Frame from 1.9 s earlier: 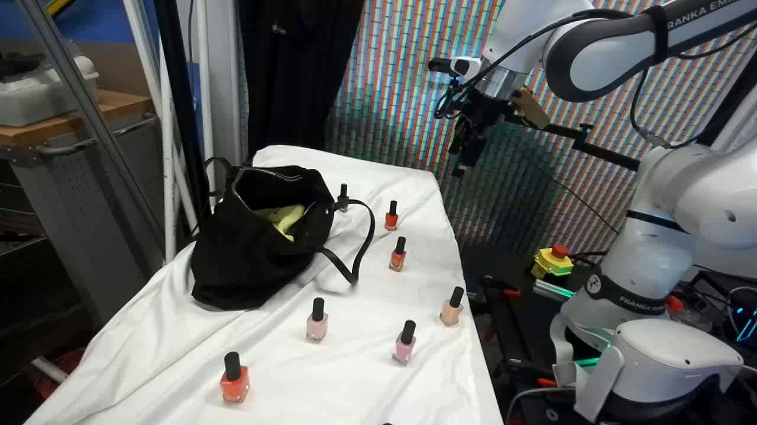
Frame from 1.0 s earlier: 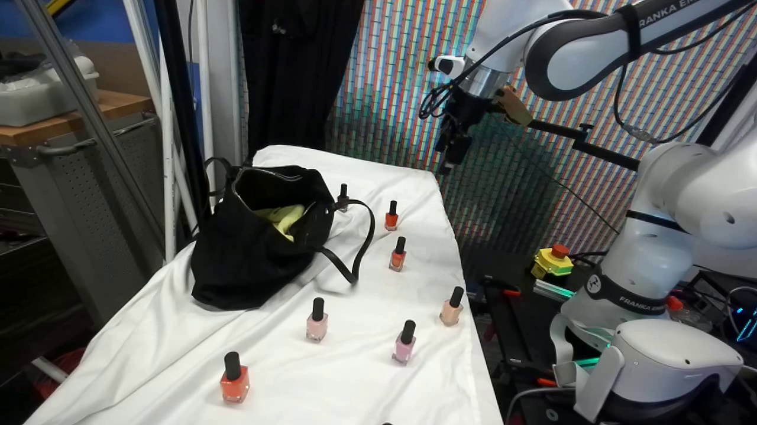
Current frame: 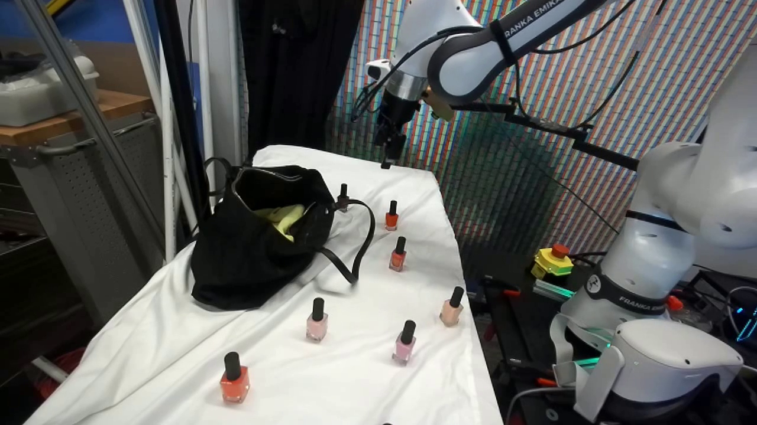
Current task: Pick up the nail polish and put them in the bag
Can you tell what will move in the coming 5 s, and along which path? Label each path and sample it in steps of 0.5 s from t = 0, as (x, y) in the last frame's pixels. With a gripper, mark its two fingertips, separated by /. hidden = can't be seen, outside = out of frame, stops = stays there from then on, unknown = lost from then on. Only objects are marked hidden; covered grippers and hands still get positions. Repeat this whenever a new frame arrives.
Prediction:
gripper: (378, 145)/(385, 167) (356, 153)/(360, 173) (352, 164)/(352, 182) (347, 173)/(343, 191) (346, 179)/(338, 196) (345, 186)/(337, 202) (342, 192)/(333, 208) stops

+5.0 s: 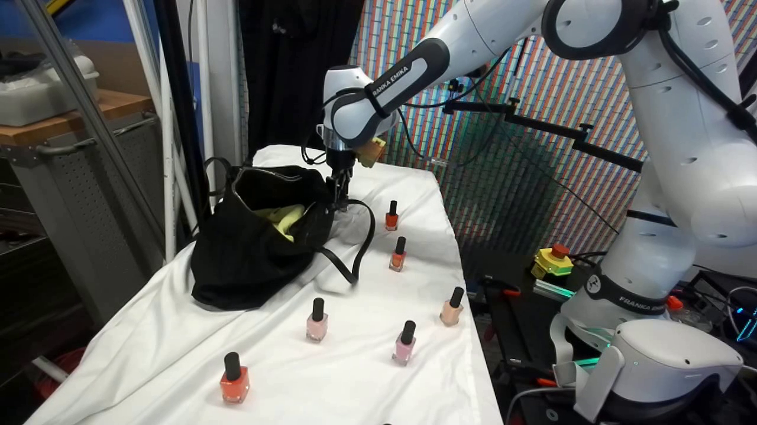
dark purple nail polish bottle: (343, 198) (342, 198) (341, 197) (341, 196) (338, 181) (334, 160) (319, 165) (303, 175) (297, 171) hidden hidden
gripper: (345, 194)/(335, 208) (343, 201)/(338, 209) (342, 202)/(338, 209) (341, 199)/(338, 207) (339, 184)/(337, 192) (333, 161)/(332, 170) (315, 167)/(314, 177) (298, 176)/(297, 187) (290, 166)/(290, 177) (287, 169)/(287, 182) (275, 176)/(275, 195)

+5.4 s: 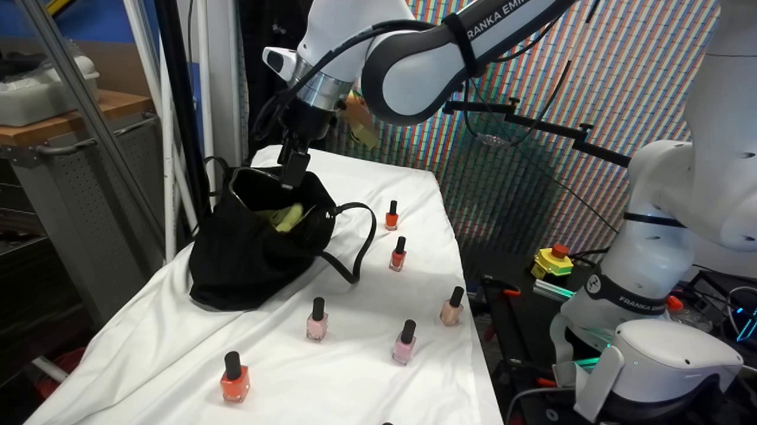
gripper: (282, 164)/(282, 194) (324, 143)/(326, 169) (370, 153)/(371, 175) (394, 171)/(394, 192) (394, 183)/(393, 203) (389, 185)/(379, 204) (387, 182)/(367, 198) (394, 179)/(370, 194) (397, 188)/(373, 201) (401, 200)/(376, 212) (400, 205)/(377, 217)

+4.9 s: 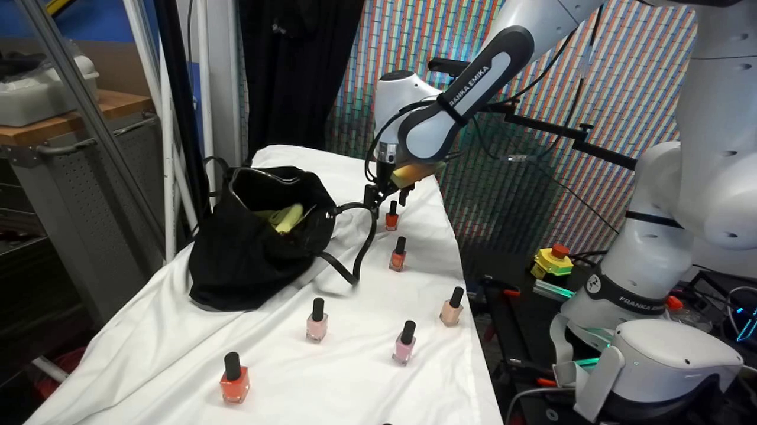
gripper: (401, 204)/(377, 217) (401, 207)/(377, 219) (402, 210)/(378, 221) (403, 212)/(379, 223) (401, 211)/(377, 221) (399, 206)/(375, 216) (404, 208)/(380, 218) (404, 211)/(380, 221) (405, 214)/(381, 225) stops

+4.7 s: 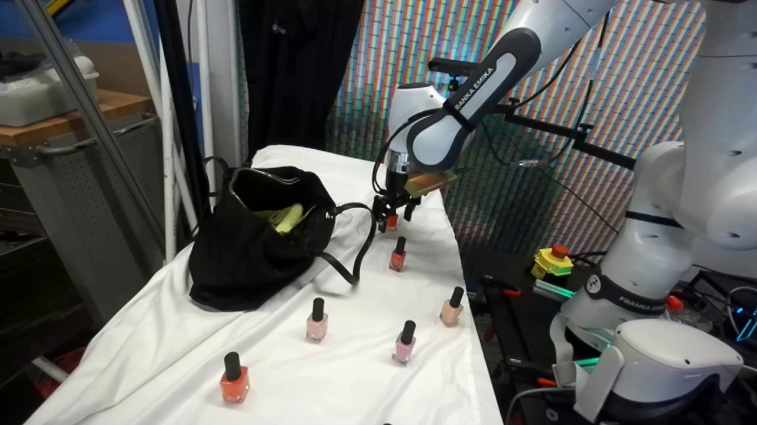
red-orange nail polish bottle: (392, 216) (392, 216) (392, 216) (392, 216) (392, 216) (392, 216) (393, 217) (393, 216) (387, 203) (368, 179) (329, 178)
gripper: (406, 219)/(383, 231) (404, 212)/(380, 222) (404, 209)/(380, 219) (405, 211)/(382, 221) (405, 217)/(383, 228) (405, 217)/(383, 228) (401, 221)/(386, 229) (398, 223)/(388, 228) (392, 212)/(382, 217) (372, 185)/(364, 191) (333, 183)/(326, 191)

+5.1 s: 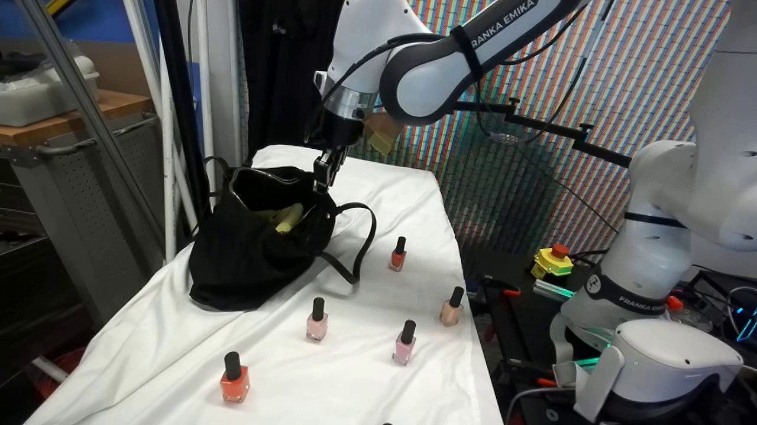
red-orange nail polish bottle: (324, 178) (284, 186) hidden hidden hidden (271, 222) stops
gripper: (328, 183)/(321, 192) (289, 187)/(283, 199) (285, 179)/(275, 201) (306, 173)/(296, 199) (347, 176)/(342, 202) (380, 193)/(379, 220) (399, 205)/(401, 233) (402, 211)/(405, 239) (402, 214)/(405, 242) (402, 222)/(406, 250) (404, 232)/(409, 261)

